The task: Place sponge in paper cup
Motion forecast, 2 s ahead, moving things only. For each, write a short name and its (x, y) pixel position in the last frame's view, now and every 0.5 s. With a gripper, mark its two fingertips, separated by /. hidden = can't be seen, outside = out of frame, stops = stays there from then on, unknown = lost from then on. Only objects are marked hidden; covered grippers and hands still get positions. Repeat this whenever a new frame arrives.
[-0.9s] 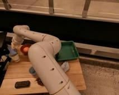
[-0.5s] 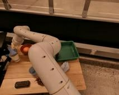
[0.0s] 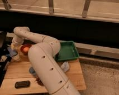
robot's right gripper: (16, 48)/(17, 48) (16, 49)/(16, 49) (13, 50)/(20, 48) (11, 50)/(22, 47) (12, 50)/(22, 47)

